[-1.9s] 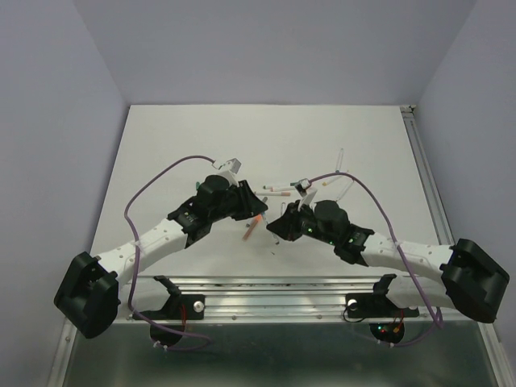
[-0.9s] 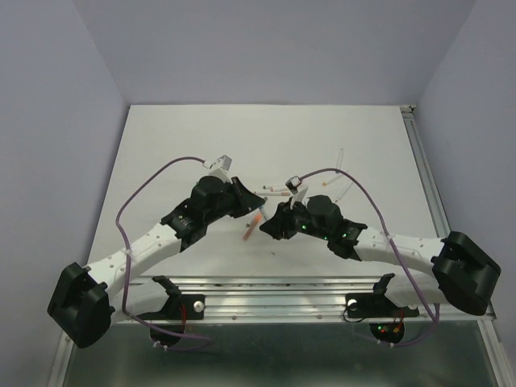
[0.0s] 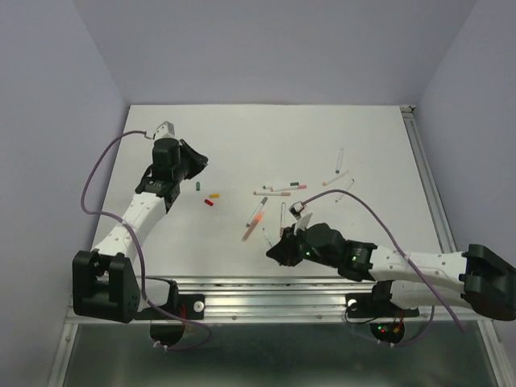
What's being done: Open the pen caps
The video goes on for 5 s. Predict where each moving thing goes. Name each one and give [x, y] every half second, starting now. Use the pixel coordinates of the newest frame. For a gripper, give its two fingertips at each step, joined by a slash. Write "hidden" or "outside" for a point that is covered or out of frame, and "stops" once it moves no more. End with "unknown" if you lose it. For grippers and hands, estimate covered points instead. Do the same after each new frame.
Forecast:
white pen with blue tip: [270, 242] hidden [326, 197] [319, 199] [314, 200] hidden hidden hidden hidden [314, 200] [314, 200]
white pen with brown tip: [283, 218] [283, 218] [283, 218] [283, 218] [283, 218] [283, 218] [283, 218] [284, 219] [284, 220] [286, 195] [288, 191]
brown pen cap: [281, 232] [281, 232] [281, 232] [281, 232] [281, 232] [281, 232] [281, 232] [283, 234] [286, 236] [283, 213] hidden
robot's left gripper: [203, 160]/[205, 159] [213, 196]/[215, 195] [210, 206]/[220, 201] [211, 201]/[229, 194] [211, 191]/[232, 182] [212, 198]/[232, 189] [213, 197]/[233, 189] [213, 197]/[233, 189] [228, 200]/[247, 195] [263, 207]/[279, 212] [276, 208]/[289, 212]
robot's right gripper: [267, 250]/[269, 249] [318, 208]/[321, 209] [324, 200]/[327, 201] [317, 199]/[335, 204] [302, 185]/[326, 188] [275, 204]/[300, 202] [274, 211]/[292, 210] [281, 215]/[284, 215] [286, 220]/[286, 220] [287, 183]/[287, 184] [289, 185]/[290, 185]

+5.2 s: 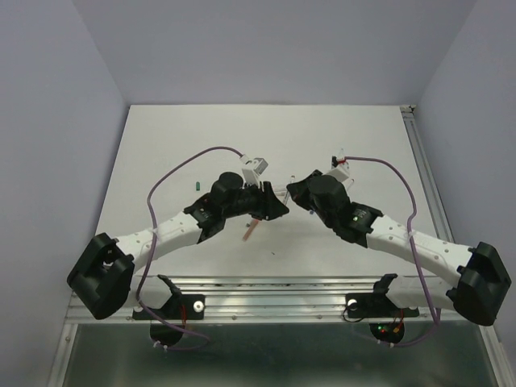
white pen with brown tip: [289, 192] [291, 182] [294, 173] hidden [319, 196] [320, 197] [321, 198] stops
brown pen cap: hidden hidden [289, 226] hidden hidden hidden hidden [229, 207] hidden hidden hidden
robot's left gripper: [282, 207]/[289, 209] [285, 208]/[288, 209] [282, 203]/[285, 203] [288, 242]/[291, 243] [247, 208]/[250, 207] [224, 202]/[227, 201] [219, 204]/[230, 202] [218, 202]/[238, 197] [214, 197]/[237, 190] [237, 226]/[261, 224] [241, 231]/[265, 231]
robot's right gripper: [290, 185]/[290, 186] [292, 185]/[293, 185] [289, 178]/[290, 178] [327, 151]/[327, 152] [323, 167]/[324, 167] [325, 186]/[326, 186] [324, 191]/[327, 192] [317, 184]/[342, 190] [296, 175]/[319, 180] [300, 187]/[322, 195] [304, 189]/[326, 197]

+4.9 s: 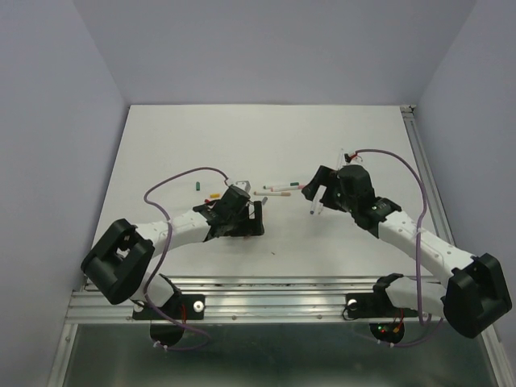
orange highlighter: [252, 227] [259, 229] [268, 235] [273, 240] [277, 238] [287, 231] [288, 231] [290, 230] [294, 221] [313, 180] [306, 200]
translucent orange highlighter cap: hidden [264, 217] hidden hidden hidden [291, 219] [292, 219] [293, 219] hidden hidden [306, 196]
robot's left gripper: [240, 231]/[263, 231] [252, 230]/[273, 231] [265, 228]/[280, 230] [276, 237]/[278, 238] [278, 238]/[280, 239] [287, 230]/[289, 231] [289, 225]/[291, 225] [291, 229]/[292, 229] [289, 249]/[290, 250] [280, 279]/[280, 279] [277, 228]/[297, 233]
robot's right gripper: [304, 189]/[326, 197] [304, 190]/[327, 198] [309, 191]/[332, 199] [312, 192]/[336, 200] [307, 198]/[330, 202] [287, 208]/[302, 210] [287, 211]/[296, 213] [291, 212]/[293, 213] [296, 201]/[298, 202] [321, 161]/[323, 163] [305, 187]/[307, 188]

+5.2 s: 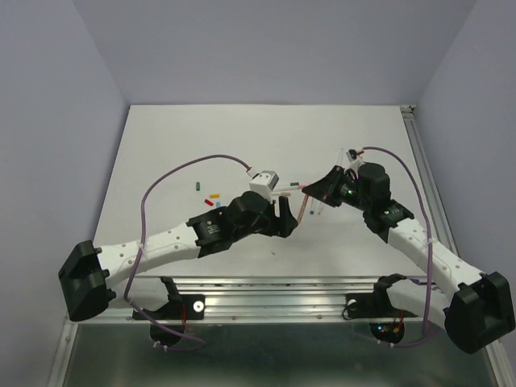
orange highlighter: [303, 208] [301, 205] [298, 208] [287, 247] hidden hidden hidden [316, 209] stops
robot's left gripper: [277, 218]/[297, 223] [295, 212]/[310, 216] [304, 214]/[306, 214] [291, 271]/[293, 272] [300, 229]/[302, 230] [313, 212]/[316, 213] [316, 206]/[321, 208] [309, 205]/[323, 209] [250, 192]/[276, 191] [215, 223]/[239, 214] [209, 225]/[232, 216]
robot's right gripper: [302, 190]/[303, 191] [297, 191]/[298, 192] [297, 191]/[298, 192] [304, 146]/[307, 148] [331, 169]/[334, 170] [345, 188]/[347, 189] [346, 190]/[348, 191] [345, 191]/[347, 192] [327, 192]/[329, 193] [253, 199]/[256, 199] [219, 192]/[222, 192]

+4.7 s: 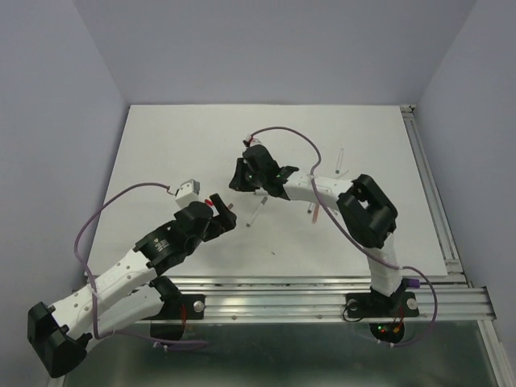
white pen with grey tip: [256, 214] [256, 214] [256, 214] [256, 214] [256, 214] [256, 214] [257, 218] [262, 227] [274, 228] [279, 231] [281, 226]
grey pen cap: [264, 200] [264, 200] [264, 200] [264, 200] hidden hidden hidden hidden [283, 213] [284, 214] [286, 210]
robot's left gripper: [211, 225]/[234, 216] [208, 225]/[232, 215] [208, 225]/[231, 215] [219, 224]/[243, 218] [242, 205]/[266, 206] [253, 205]/[265, 207] [261, 208]/[261, 208] [270, 220]/[270, 220] [281, 217]/[281, 217] [282, 218]/[282, 218] [281, 224]/[281, 224]
robot's right gripper: [229, 187]/[232, 187] [220, 196]/[222, 195] [215, 196]/[233, 193] [245, 167]/[271, 167] [307, 194]/[332, 202] [309, 196]/[333, 205] [308, 196]/[332, 204] [298, 196]/[318, 200] [277, 199]/[290, 200] [280, 204]/[282, 204] [285, 201]/[286, 201]

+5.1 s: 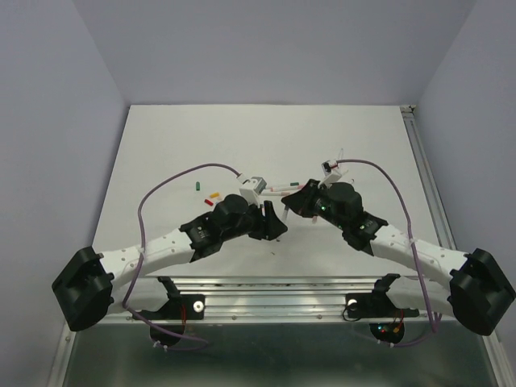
white pen with grey tip: [282, 224] [280, 230] [278, 241] [280, 260] [300, 222] [319, 213] [325, 216] [328, 219] [328, 219] hidden hidden
grey pen cap: [286, 208] [283, 212] [281, 211] hidden hidden hidden hidden hidden [260, 206] hidden hidden
robot's left gripper: [274, 224]/[287, 227] [275, 222]/[287, 225] [280, 216]/[280, 216] [280, 258]/[280, 259] [308, 206]/[309, 206] [323, 203]/[324, 204] [320, 207]/[329, 208] [265, 205]/[281, 205] [208, 224]/[231, 214] [205, 229]/[227, 218] [207, 229]/[230, 219]
robot's right gripper: [282, 198]/[284, 199] [275, 207]/[277, 207] [274, 194]/[276, 194] [303, 143]/[305, 144] [329, 180]/[331, 181] [332, 187]/[335, 188] [332, 189]/[334, 190] [322, 190]/[324, 191] [248, 197]/[251, 197] [220, 198]/[222, 198] [217, 198]/[223, 197]

